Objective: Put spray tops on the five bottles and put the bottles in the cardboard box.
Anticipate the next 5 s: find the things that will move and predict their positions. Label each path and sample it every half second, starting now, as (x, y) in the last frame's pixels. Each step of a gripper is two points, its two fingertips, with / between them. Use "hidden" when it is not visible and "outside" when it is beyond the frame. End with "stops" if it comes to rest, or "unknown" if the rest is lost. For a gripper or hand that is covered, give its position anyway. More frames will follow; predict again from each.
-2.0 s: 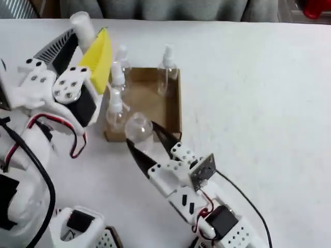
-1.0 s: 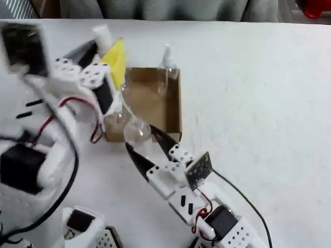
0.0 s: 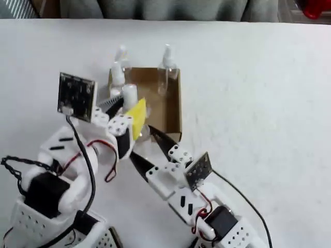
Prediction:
white spray top: (131, 102) (130, 112) (130, 116) (133, 114) (133, 114) (133, 115) (148, 106) (167, 96) (186, 86) (170, 93) (174, 113)
clear plastic bottle: (140, 139) (139, 141) (138, 141) (139, 139) (139, 139) (139, 139) (148, 133) (160, 124) (171, 116) (156, 124) (150, 125)
left gripper: (124, 97)/(144, 98) (123, 107)/(143, 108) (123, 111)/(143, 111) (126, 115)/(161, 122) (126, 120)/(168, 133) (118, 129)/(159, 148) (128, 137)/(158, 151) (144, 143)/(160, 151) (159, 149)/(162, 151) (157, 148)/(160, 151) (149, 142)/(152, 146)
right gripper: (126, 145)/(148, 125) (125, 147)/(147, 127) (125, 148)/(148, 127) (125, 145)/(148, 126) (125, 144)/(148, 125) (125, 145)/(148, 126) (136, 135)/(160, 120) (149, 122)/(175, 112) (163, 110)/(190, 104) (148, 120)/(175, 114) (146, 125)/(173, 120)

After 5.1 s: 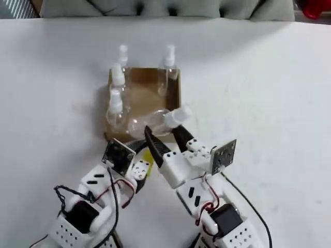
white spray top: (176, 117) (189, 113) (191, 110) (185, 102) (178, 93) (170, 84) (169, 82) (169, 83) (170, 83) (169, 80) (170, 78)
clear plastic bottle: (149, 125) (162, 118) (165, 109) (165, 106) (165, 103) (165, 101) (165, 101) (167, 102) (167, 102) (167, 100) (168, 99)
left gripper: (147, 141)/(150, 144) (127, 136)/(130, 137) (101, 144)/(105, 145) (94, 147)/(99, 148) (94, 148)/(98, 149) stops
right gripper: (146, 126)/(173, 121) (158, 119)/(184, 115) (160, 112)/(188, 108) (158, 107)/(185, 103) (156, 103)/(181, 98) (154, 99)/(177, 92) (155, 98)/(176, 92) (156, 99)/(177, 93) (158, 100)/(178, 93) (157, 98)/(177, 92) (158, 100)/(186, 92)

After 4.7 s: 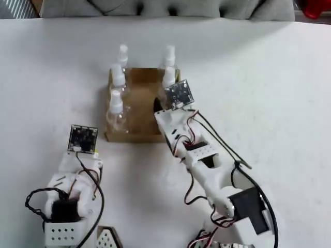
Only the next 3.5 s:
right gripper: (156, 97)/(177, 91) (159, 102)/(192, 93) (159, 104)/(194, 94) (164, 107)/(196, 99) (187, 118)/(201, 115) (199, 131)/(208, 130) (203, 148)/(210, 148) (203, 165)/(210, 164)

